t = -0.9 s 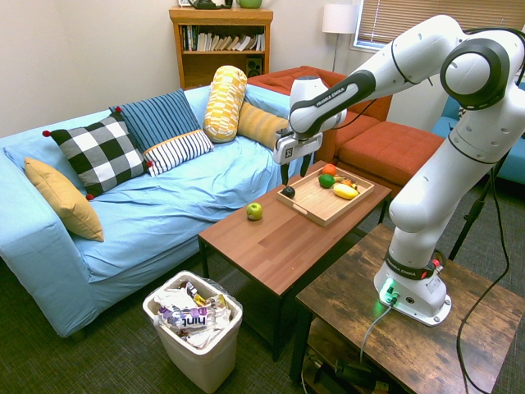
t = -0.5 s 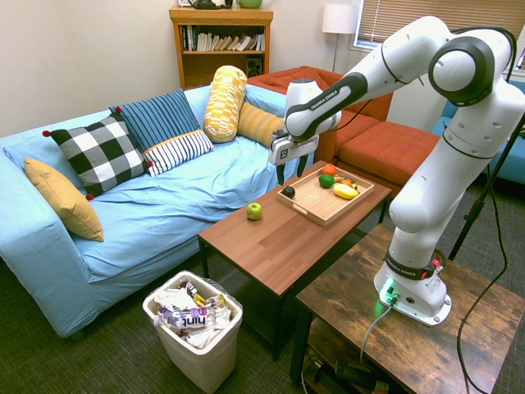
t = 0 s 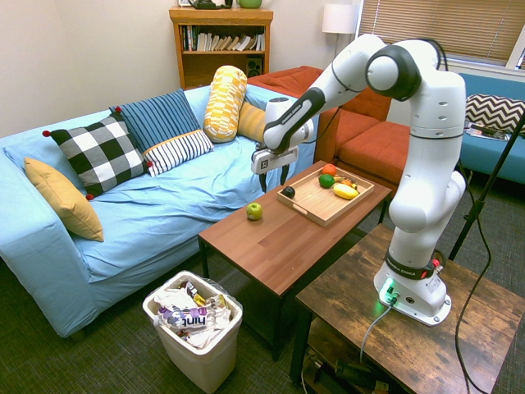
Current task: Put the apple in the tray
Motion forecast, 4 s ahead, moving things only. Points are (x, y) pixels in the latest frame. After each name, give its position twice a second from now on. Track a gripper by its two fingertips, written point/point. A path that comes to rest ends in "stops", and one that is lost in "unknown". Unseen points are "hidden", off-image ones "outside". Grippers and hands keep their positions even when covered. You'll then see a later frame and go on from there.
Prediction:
green apple: (254, 212) (254, 212) (254, 212) (254, 211) (258, 200) (295, 172) (319, 182) (323, 193) (322, 197)
robot gripper: (265, 192)/(282, 185) (249, 202)/(266, 194) (248, 210)/(265, 202) (248, 216)/(264, 208) (252, 204)/(267, 198) (289, 176)/(304, 172) (313, 186)/(327, 183) (317, 196)/(332, 194) (315, 200)/(330, 197)

